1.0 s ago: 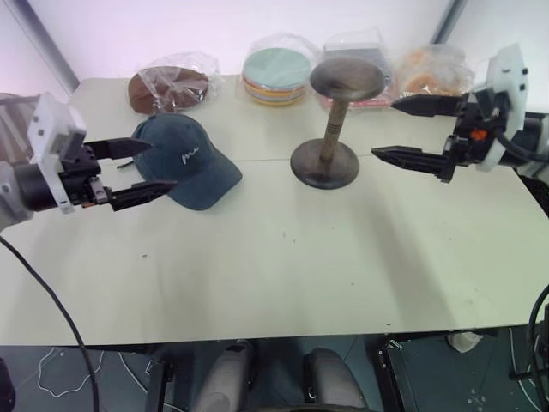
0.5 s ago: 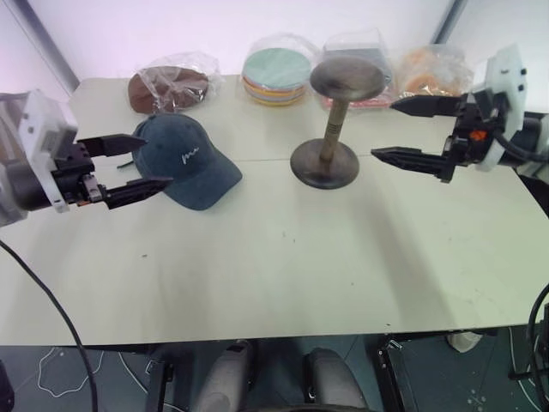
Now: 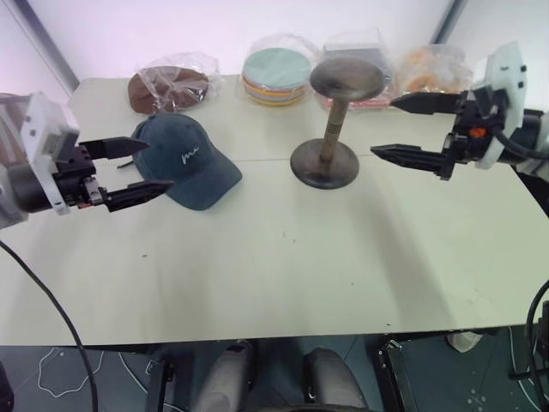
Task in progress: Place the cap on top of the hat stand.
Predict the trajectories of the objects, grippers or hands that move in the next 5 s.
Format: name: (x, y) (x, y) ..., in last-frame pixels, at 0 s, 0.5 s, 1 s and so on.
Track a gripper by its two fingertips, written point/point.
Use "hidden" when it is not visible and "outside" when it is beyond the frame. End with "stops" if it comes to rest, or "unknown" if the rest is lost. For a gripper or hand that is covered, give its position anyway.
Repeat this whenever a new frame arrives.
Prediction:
blue baseball cap: (184, 161) (184, 161) (184, 161) (184, 161) (192, 160) (189, 157) (183, 153) (181, 148) (191, 116) (219, 49) (279, 10)
left gripper: (151, 145)/(176, 183) (166, 167)/(189, 208) (184, 179)/(201, 211) (199, 188)/(204, 212) (205, 174)/(209, 197) (201, 170)/(204, 187) (200, 177)/(200, 182) (194, 174)/(196, 179) (200, 147)/(202, 152) (222, 88)/(224, 93) (274, 45)/(276, 52)
right gripper: (389, 103)/(370, 148) (387, 108)/(367, 154) (382, 118)/(363, 162) (377, 124)/(359, 169) (376, 124)/(357, 168) (376, 124)/(356, 167) (376, 121)/(356, 166) (376, 122)/(357, 166) (381, 116)/(362, 161) (404, 112)/(380, 154) (454, 108)/(421, 144)

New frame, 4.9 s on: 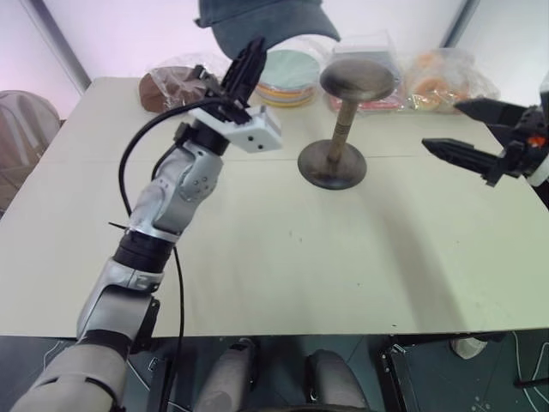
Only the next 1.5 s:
blue baseball cap: (265, 4) (335, 35) (354, 88) (353, 117)
left gripper: (261, 37)/(263, 44) (325, 78)/(326, 85) (342, 131)/(342, 137) (339, 169)/(341, 181)
right gripper: (454, 105)/(421, 141) (455, 122)/(423, 156) (454, 129)/(422, 162) (455, 128)/(422, 162)

